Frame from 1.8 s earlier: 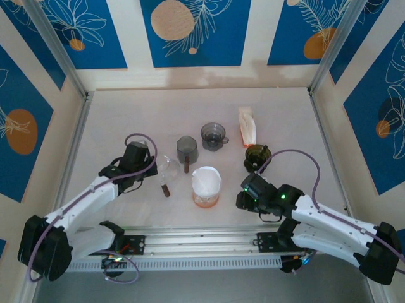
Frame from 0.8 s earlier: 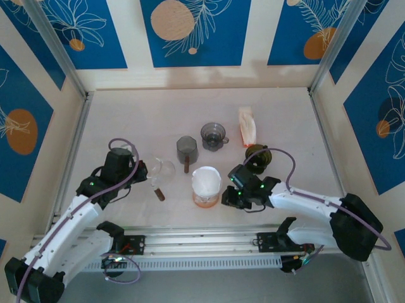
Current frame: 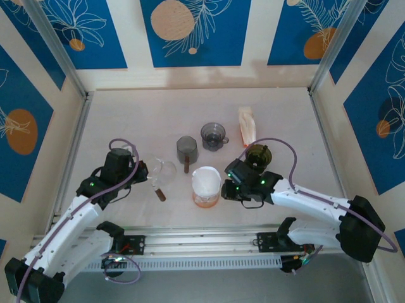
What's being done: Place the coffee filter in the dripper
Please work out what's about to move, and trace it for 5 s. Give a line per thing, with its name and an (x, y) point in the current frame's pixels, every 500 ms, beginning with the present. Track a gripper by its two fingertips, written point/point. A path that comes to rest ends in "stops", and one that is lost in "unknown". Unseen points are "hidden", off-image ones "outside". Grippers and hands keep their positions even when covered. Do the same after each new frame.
clear glass server with wooden handle: (163, 174) (163, 174) (158, 170) (153, 156) (151, 147) (155, 141) (180, 153) (212, 180) (206, 194) stops
white-topped container with orange base: (206, 186) (204, 187) (204, 187) (196, 186) (175, 184) (160, 184) stops
robot's left gripper: (144, 168)/(145, 167) (144, 168)/(145, 168) (140, 164)/(140, 164) (133, 150)/(133, 150) (127, 140)/(128, 140) (134, 136)/(134, 136) (164, 139)/(164, 139) (204, 167)/(204, 167) (201, 181)/(201, 181) (203, 183)/(204, 183) (200, 180)/(207, 183)
robot's right gripper: (224, 192)/(228, 192) (222, 192)/(226, 192) (224, 200)/(227, 201) (212, 198)/(215, 198) (191, 190)/(194, 191) (178, 188)/(180, 188) (207, 182)/(211, 183) (258, 178)/(262, 180) (256, 183)/(261, 184) (254, 182)/(259, 184) (252, 182)/(259, 184)

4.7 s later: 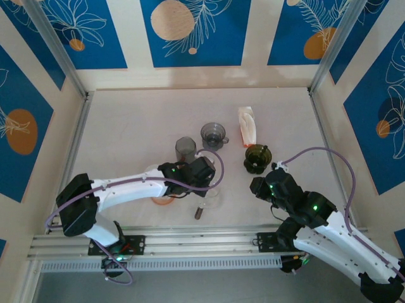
smoky grey coffee dripper: (214, 136) (214, 136) (214, 136) (214, 136) (213, 137) (212, 137) (210, 138) (212, 152) (214, 168) (213, 177) (211, 179)
robot's left gripper: (202, 182)/(204, 183) (197, 174)/(209, 179) (169, 144)/(193, 151) (137, 156)/(161, 161) (131, 159)/(155, 162) (128, 161)/(152, 165) stops
robot's right gripper: (253, 182)/(259, 184) (252, 182)/(259, 184) (239, 182)/(251, 185) (231, 159)/(244, 162) (217, 143)/(228, 147) (214, 138)/(223, 144) (219, 140)/(220, 141) (227, 139)/(228, 140) (230, 163)/(231, 163) (226, 176)/(227, 177) (224, 177)/(225, 177)

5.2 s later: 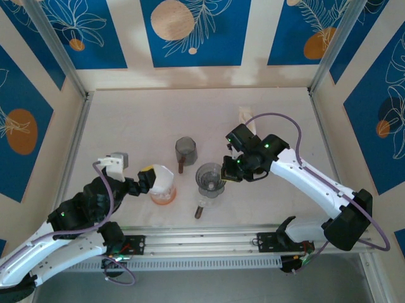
robot's right gripper: (224, 178)/(224, 178) (219, 177)/(227, 179) (227, 169)/(238, 171) (246, 142)/(258, 144) (250, 126)/(257, 127) (245, 117)/(250, 118) (246, 117)/(250, 118) (246, 120)/(249, 120) (248, 121)/(248, 121) (252, 114)/(252, 114) (258, 117)/(258, 117)

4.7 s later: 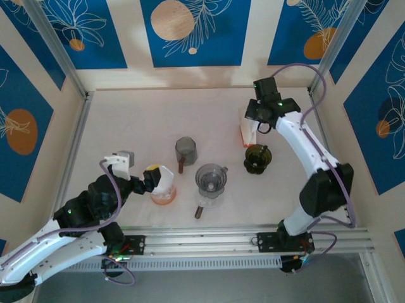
white paper coffee filter: (251, 126) (249, 138) (238, 155) (228, 171) (221, 178) (215, 177) (212, 178) stops
robot's left gripper: (133, 160)/(157, 165) (132, 160)/(156, 165) (132, 161)/(156, 165) (132, 161)/(155, 165) (131, 161)/(155, 165) (134, 161)/(157, 166) (136, 161)/(159, 167) (153, 156)/(169, 162) (189, 162)/(200, 170) (197, 170)/(204, 175) (196, 171)/(201, 174)
robot's right gripper: (256, 112)/(256, 112) (249, 133)/(249, 133) (235, 163)/(235, 163) (225, 169)/(226, 169) (217, 170)/(218, 169) (206, 169)/(206, 168) (204, 173)/(206, 172) (213, 168)/(222, 166) (230, 173)/(240, 171) (232, 174)/(242, 173) (229, 174)/(238, 172)

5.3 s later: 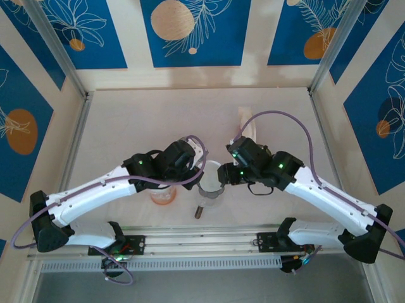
robot's left gripper: (197, 171)/(200, 174) (197, 171)/(200, 174) (196, 171)/(200, 174) (196, 172)/(200, 175) (195, 173)/(199, 176) (193, 173)/(199, 177) (189, 166)/(201, 174) (191, 172)/(196, 175) stops
robot's right gripper: (221, 175)/(231, 173) (222, 173)/(223, 173) (216, 174)/(231, 171) (217, 174)/(232, 171) (213, 179)/(228, 176) (212, 181)/(227, 178) (212, 182)/(227, 178) (212, 182)/(227, 178) (210, 177)/(226, 174) (219, 178)/(234, 176) (218, 177)/(234, 175)

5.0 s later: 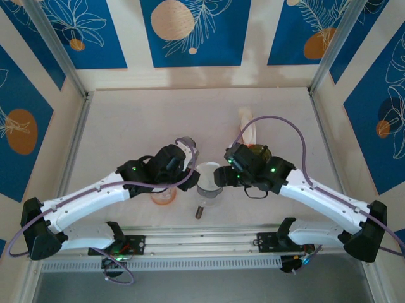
robot's left gripper: (191, 172)/(197, 175) (191, 172)/(197, 175) (191, 172)/(197, 175) (191, 172)/(197, 175) (187, 169)/(199, 175) (179, 161)/(197, 169) (164, 146)/(175, 147) (167, 138)/(176, 137) (172, 140)/(182, 141) (176, 143)/(183, 144) (178, 144)/(180, 144)
robot's right gripper: (218, 177)/(234, 175) (222, 176)/(237, 174) (217, 177)/(232, 175) (219, 181)/(234, 179) (220, 182)/(235, 179) (219, 176)/(235, 173) (233, 183)/(248, 182) (237, 192)/(252, 192) (238, 194)/(252, 194) (240, 195)/(254, 196) (238, 202)/(252, 203)

